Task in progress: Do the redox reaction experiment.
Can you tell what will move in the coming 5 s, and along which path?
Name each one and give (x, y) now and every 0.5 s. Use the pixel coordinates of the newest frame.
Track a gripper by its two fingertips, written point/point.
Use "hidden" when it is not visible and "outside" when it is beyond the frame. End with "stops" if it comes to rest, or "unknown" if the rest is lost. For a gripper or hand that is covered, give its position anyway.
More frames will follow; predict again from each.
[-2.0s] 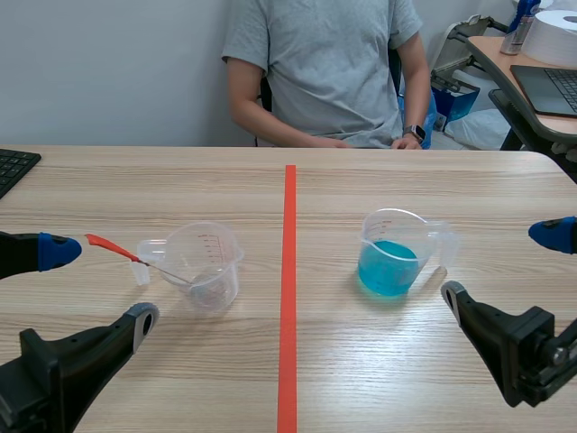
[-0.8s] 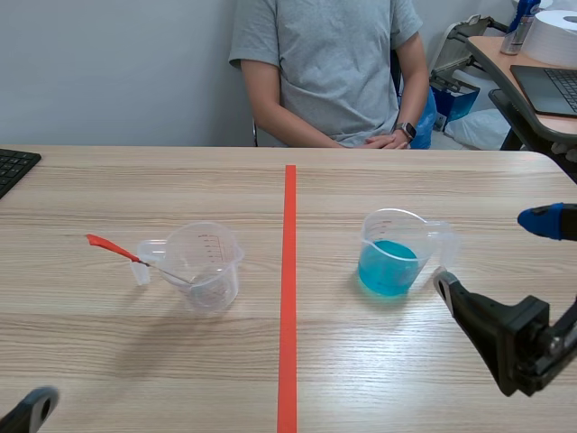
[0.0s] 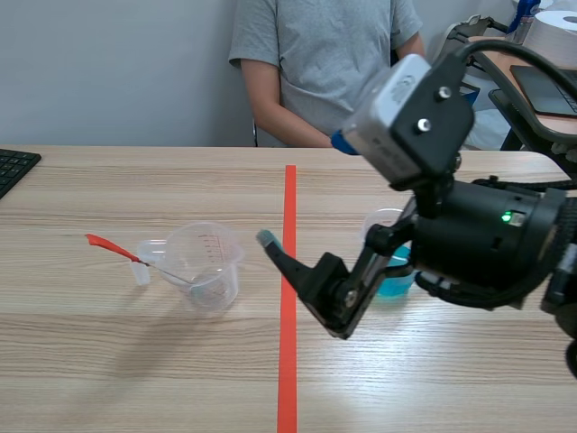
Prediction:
metal strip with red tab: (160, 270) (160, 270) (160, 270) (163, 268) (179, 257) (193, 242) (195, 205) (217, 156) (316, 129) (434, 115) (433, 124)
robot's right gripper: (270, 233)/(337, 145) (140, 263)/(212, 172) (87, 275)/(157, 186) (109, 238)/(184, 161) (135, 211)/(158, 187) (180, 176)/(182, 175) (158, 143)/(160, 141) (165, 57)/(167, 55) (296, 23)/(298, 22) (433, 13)/(435, 11) (438, 24)/(440, 22)

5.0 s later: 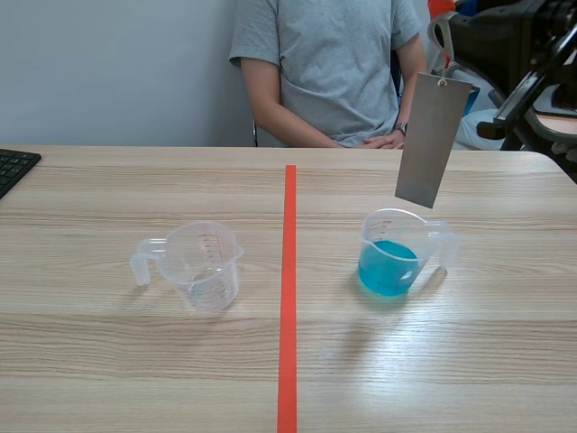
robot's left gripper: outside outside (150, 266)/(150, 266) (259, 222)/(259, 222) (340, 217)/(340, 217) (350, 187)/(350, 187) (369, 193)/(369, 193) (374, 197)/(374, 197) (374, 195)/(374, 195) (366, 195)/(366, 195) (166, 218)/(166, 218)

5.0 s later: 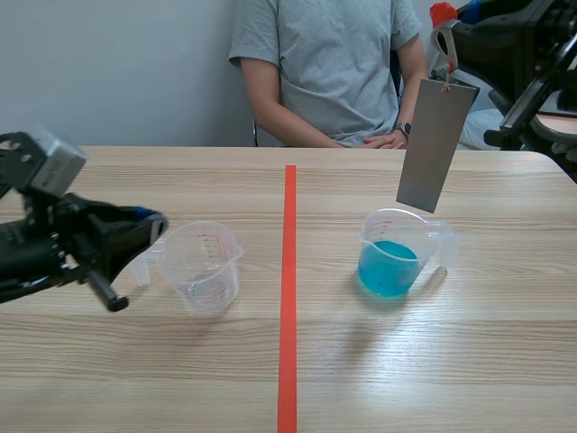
metal strip with red tab: (435, 129) (435, 130) (430, 142) (419, 169) (409, 195) (401, 214) (397, 223) (397, 223) (397, 223) (396, 224) (406, 208)
robot's left gripper: (166, 218)/(166, 218) outside outside outside outside stops
robot's right gripper: (441, 31)/(443, 29) (439, 34)/(440, 32) (448, 51)/(449, 50) (430, 86)/(431, 84) (414, 119)/(415, 118) (396, 165)/(398, 163) (392, 162)/(393, 161) (392, 162)/(393, 161) (392, 162)/(393, 161) (391, 163)/(392, 162) (405, 142)/(406, 141)

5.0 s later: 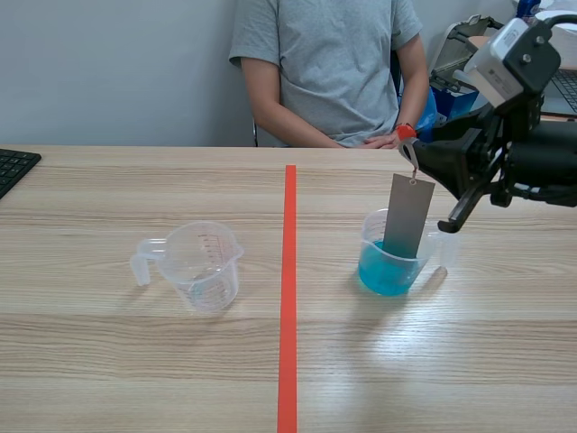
metal strip with red tab: (406, 208) (416, 162) (417, 133) (421, 121) stops
robot's left gripper: outside outside outside outside outside (49, 284)/(49, 284) (191, 221)/(191, 221) (285, 216)/(285, 216) (340, 200)/(340, 200) (359, 200)/(359, 200) (367, 194)/(367, 194)
robot's right gripper: (405, 142)/(406, 141) (419, 81)/(420, 79) (425, 32)/(426, 30) (429, 19)/(431, 18) stops

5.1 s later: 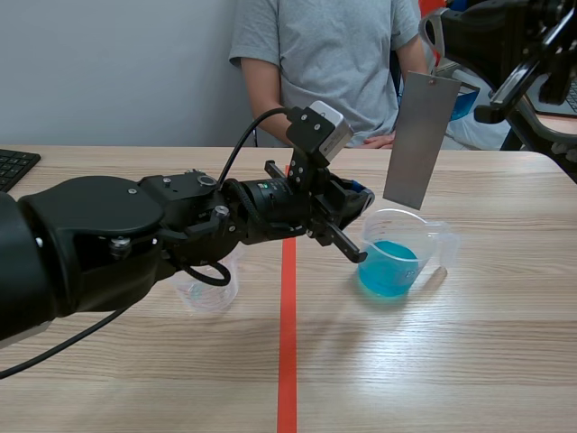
metal strip with red tab: (421, 122) (421, 122) (421, 122) (421, 128) (422, 139) (421, 153) (414, 185) (407, 210) (401, 220) stops
robot's left gripper: (366, 194)/(366, 194) (366, 194)/(366, 194) (344, 192)/(344, 192) (125, 212)/(125, 212) outside outside outside outside outside stops
robot's right gripper: (429, 21)/(431, 19) (429, 21)/(431, 19) (429, 21)/(431, 19) (429, 22)/(431, 21) (429, 24)/(431, 22) (434, 55)/(435, 54) (428, 102)/(429, 101) (404, 158)/(405, 157) (398, 159)/(399, 158) stops

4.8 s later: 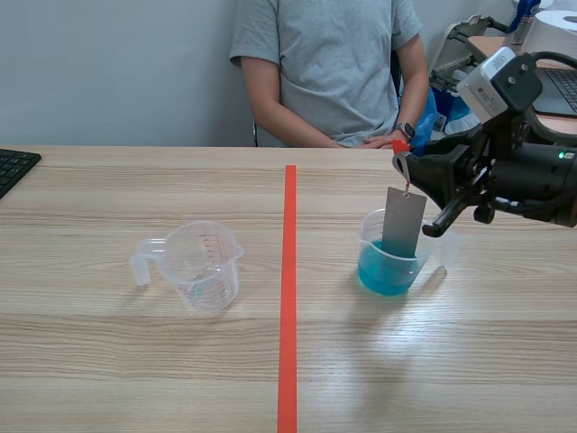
metal strip with red tab: (401, 220) (401, 220) (413, 180) (426, 143) (434, 122) stops
robot's left gripper: outside outside outside outside outside outside (31, 307)/(31, 307) (165, 219)/(165, 219) (257, 204)/(257, 204) (333, 184)/(333, 184) (361, 185)/(361, 185)
robot's right gripper: (398, 159)/(399, 158) (398, 159)/(399, 158) (412, 106)/(413, 105) (432, 52)/(434, 51) (446, 9)/(447, 8) stops

